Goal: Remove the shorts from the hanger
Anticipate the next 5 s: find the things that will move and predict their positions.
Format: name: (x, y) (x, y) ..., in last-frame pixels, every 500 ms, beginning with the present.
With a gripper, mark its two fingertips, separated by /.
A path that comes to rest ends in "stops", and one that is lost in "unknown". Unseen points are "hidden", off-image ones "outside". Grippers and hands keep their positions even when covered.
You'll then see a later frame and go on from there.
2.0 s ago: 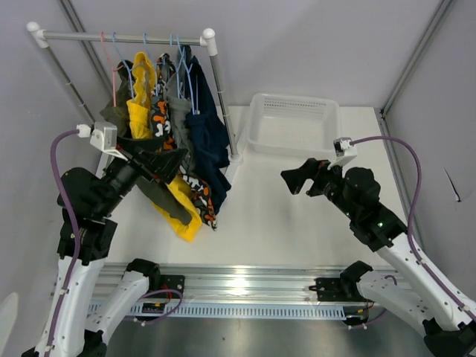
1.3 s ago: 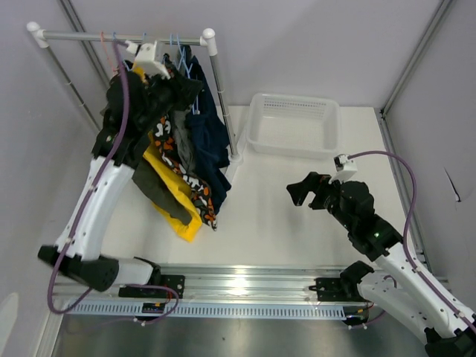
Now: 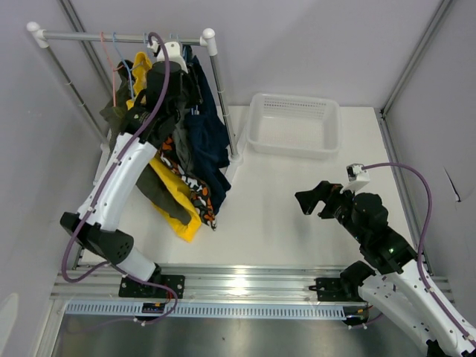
navy shorts: (207, 141) (209, 140) (197, 133) (194, 134) (192, 132) (191, 130) (193, 133) (204, 133) (267, 118) (319, 92) (300, 101)
orange camouflage shorts: (177, 149) (177, 149) (170, 150) (168, 150) (167, 150) (167, 150) (168, 150) (168, 150) stops
light blue hanger: (189, 78) (196, 76) (173, 66) (171, 72) (166, 78) (158, 85) (154, 94) (156, 124) (174, 190) (180, 206) (179, 207)
robot's left gripper: (186, 90)/(198, 88) (197, 86)/(197, 86) (175, 71)/(175, 71) (178, 81)/(178, 81) (179, 87)/(179, 87) (167, 87)/(167, 87) (168, 76)/(168, 76) (168, 116)/(168, 116) (177, 188)/(177, 188) (185, 199)/(185, 199) (184, 198)/(184, 198)
robot's right gripper: (297, 193)/(319, 193) (298, 195)/(320, 195) (277, 183)/(298, 178) (180, 188)/(207, 171) (165, 177)/(197, 163) (189, 181)/(189, 181) (213, 197)/(213, 197) (224, 174)/(224, 174) (288, 46)/(288, 46) outside (291, 69)/(291, 69)

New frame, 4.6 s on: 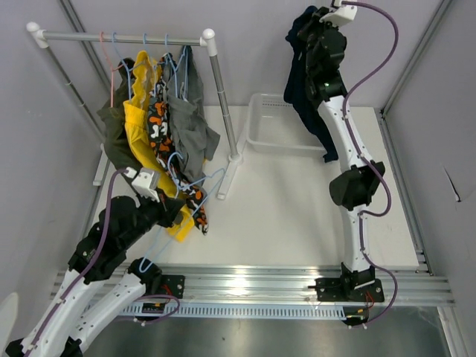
navy shorts: (310, 85) (296, 107) (287, 123) (288, 122) stops
light blue hanger: (179, 208) (179, 206) (178, 196) (173, 167) (169, 138) (170, 117) (182, 93) (190, 84) (198, 93) (206, 93) (211, 93)
robot's left gripper: (184, 201)/(184, 201) (183, 198)/(183, 198) (182, 187)/(182, 187) (196, 96)/(196, 96) (195, 104)/(195, 104) (164, 105)/(164, 105) (183, 65)/(183, 65) (205, 74)/(205, 74) (185, 85)/(214, 88) (157, 75)/(187, 75) (167, 80)/(190, 79)
robot's right gripper: (311, 8)/(311, 8) (283, 97)/(296, 101) (305, 105)/(331, 114) (295, 177)/(321, 181) (308, 186)/(334, 190) (304, 188)/(330, 191) (307, 190)/(333, 194) (308, 195)/(334, 198) stops

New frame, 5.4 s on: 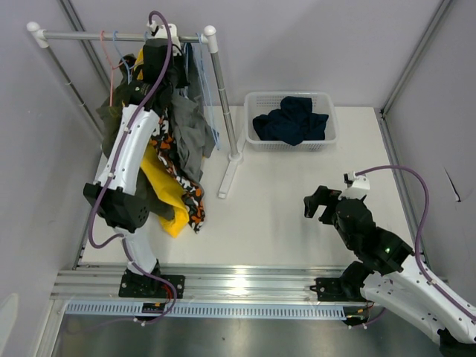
gray shorts: (190, 123) (190, 123) (185, 132) (183, 159) (182, 179) (181, 214) (206, 223) (306, 98) (298, 108) (292, 118) (295, 118)
orange camouflage shorts: (171, 149) (171, 149) (160, 149) (157, 145) (154, 143) stops
yellow shorts: (152, 150) (152, 150) (150, 151) (146, 145) (143, 141) (143, 140) (142, 139) (140, 135) stops
light blue hanger: (209, 93) (207, 93) (202, 93) (201, 95) (203, 95) (208, 91) (201, 94) stops
light blue hanger: (181, 71) (183, 71) (169, 64) (163, 80) (158, 91) (151, 107) (151, 138) (154, 183) (157, 171) (160, 158) (171, 118)
light blue hanger: (154, 68) (154, 68) hidden hidden (152, 76) stops
robot's left gripper: (179, 73)/(185, 73) (181, 77)/(181, 77) (162, 68)/(162, 68) (156, 79)/(156, 79) (155, 88)/(155, 88) (137, 75)/(137, 75) (147, 135)/(147, 135) (158, 177)/(158, 177) (163, 174)/(163, 174) (159, 142)/(159, 142) (171, 93)/(171, 93)
robot's right gripper: (306, 198)/(332, 202) (306, 197)/(333, 201) (252, 179)/(278, 171) (153, 202)/(182, 182) (150, 196)/(172, 184) (170, 255)/(171, 254) (224, 189)/(226, 188) (314, 17)/(315, 17) (310, 69)/(311, 69) (310, 128)/(331, 138) (294, 165)/(315, 172)

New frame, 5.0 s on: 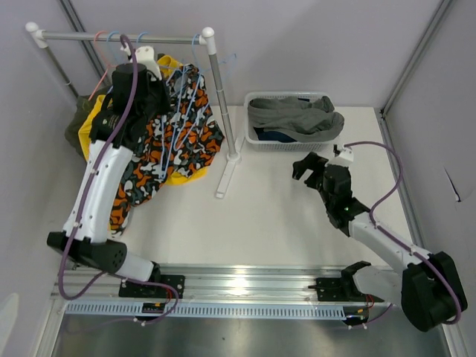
orange camouflage shorts: (156, 140) (156, 140) (156, 140) (156, 140) (156, 140) (156, 140) (161, 136) (165, 130) (161, 129) (164, 129) (163, 135)
light blue hanger: (170, 119) (180, 86) (187, 91) stops
light blue hanger: (152, 78) (152, 78) (152, 78) (152, 78) (152, 78) (152, 78) (151, 77) (148, 76) (147, 76) (147, 78) (144, 88)
robot's left gripper: (169, 97)/(169, 97) (187, 65)/(187, 65) (195, 74)/(202, 74) (178, 75)/(203, 73) (123, 77)/(154, 74) (119, 68)/(144, 64) (133, 76)/(147, 74) (144, 76)/(144, 76) (141, 71)/(141, 71) (144, 76)/(144, 76) (140, 79)/(140, 79)
robot's right gripper: (296, 163)/(317, 170) (288, 176)/(311, 181) (289, 177)/(312, 181) (293, 179)/(315, 183) (293, 185)/(316, 189) (295, 191)/(318, 193) (297, 191)/(322, 194) (297, 190)/(321, 193) (232, 176)/(256, 164) (119, 187)/(148, 168) (136, 182)/(137, 182)

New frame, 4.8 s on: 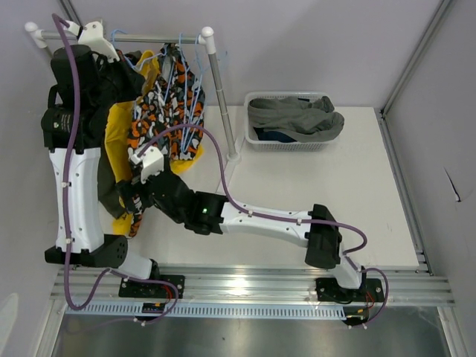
gray shorts: (295, 118) (295, 118) (295, 118) (295, 118) (295, 118) (295, 118) (295, 118) (295, 118) (295, 119) (295, 120) (293, 134)
orange camouflage shorts: (162, 130) (165, 143) (168, 154) (174, 161) (176, 168) (185, 177) (237, 165) (294, 108) (311, 97) (306, 118) (298, 144)
yellow shorts: (138, 140) (138, 140) (138, 140) (140, 139) (144, 137) (150, 133) (152, 136) stops
light blue hanger: (199, 93) (200, 93) (202, 93) (204, 93) (206, 92) (210, 91) (210, 91) (206, 92) (201, 91) (196, 90) (197, 89)
light blue hanger: (185, 92) (185, 92) (187, 92) (190, 92) (194, 92) (197, 91) (194, 91) (190, 92) (186, 91) (181, 90) (185, 89)
light blue hanger: (145, 82) (142, 99) (138, 109) (136, 112) (138, 129) (142, 156) (146, 131) (148, 132) (150, 123) (151, 105) (165, 86)
white plastic basket: (291, 121) (291, 121) (291, 121) (291, 121) (291, 121) (291, 121) (291, 121) (291, 121) (291, 122) (290, 122) (287, 138)
robot's left gripper: (143, 78)/(143, 78) (139, 81)/(139, 81) (142, 88)/(142, 88) (138, 81)/(138, 81) (143, 109)/(143, 109) (137, 131)/(137, 131) (142, 97)/(142, 97) (146, 115)/(146, 115) (148, 112)/(148, 112) (147, 85)/(147, 85) (166, 58)/(166, 58)
robot's right gripper: (120, 190)/(148, 172) (142, 209)/(142, 209) (143, 238)/(143, 238) (161, 252)/(161, 252) (160, 204)/(160, 204) (199, 182)/(199, 182) (259, 153)/(259, 153) outside (314, 4)/(314, 4) (271, 114)/(283, 118) (254, 151)/(272, 155)

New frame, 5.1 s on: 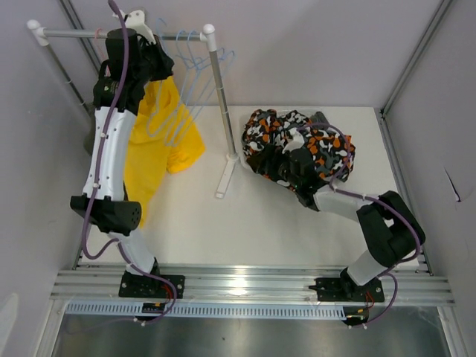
gray shorts: (293, 137) (290, 150) hidden (290, 152) stops
orange camouflage shorts: (296, 149) (291, 161) stops
yellow shorts: (152, 137) (152, 137) (151, 137) (150, 137) (150, 137) (156, 133) (161, 127) (162, 131) (164, 135) (168, 167) (173, 176)
light blue hanger: (198, 89) (196, 91) (197, 92) (203, 91) (208, 90) (208, 90) (205, 91) (202, 91) (199, 92) stops
light blue hanger: (187, 89) (185, 91) (192, 92) (196, 91) (201, 90) (199, 89) (199, 90) (195, 91) (195, 92) (190, 92) (190, 92)
light blue hanger: (168, 83) (167, 87) (170, 92) (177, 90) (177, 90) (180, 90) (189, 90) (191, 91) (190, 92) stops
light blue hanger: hidden hidden (128, 72) (128, 72) (128, 72) (130, 72) (134, 71) (133, 75) (131, 83) (126, 99) (131, 128)
white plastic basket: (286, 141) (283, 153) stops
robot's left gripper: (172, 62)/(172, 62) (155, 70)/(182, 66) (124, 71)/(156, 66) (91, 88)/(124, 78) (110, 86)/(135, 78) (129, 79)/(129, 79) (142, 69)/(142, 69) (132, 78)/(132, 78) (135, 85)/(135, 85) (127, 94)/(127, 94) (133, 132)/(133, 132)
robot's right gripper: (248, 159)/(266, 162) (248, 165)/(269, 168) (286, 140)/(310, 147) (278, 162)/(303, 163) (285, 181)/(309, 180) (284, 190)/(309, 189) (251, 186)/(275, 178) (137, 180)/(164, 163) (149, 182)/(149, 182) (164, 257)/(164, 257) (160, 172)/(160, 172)

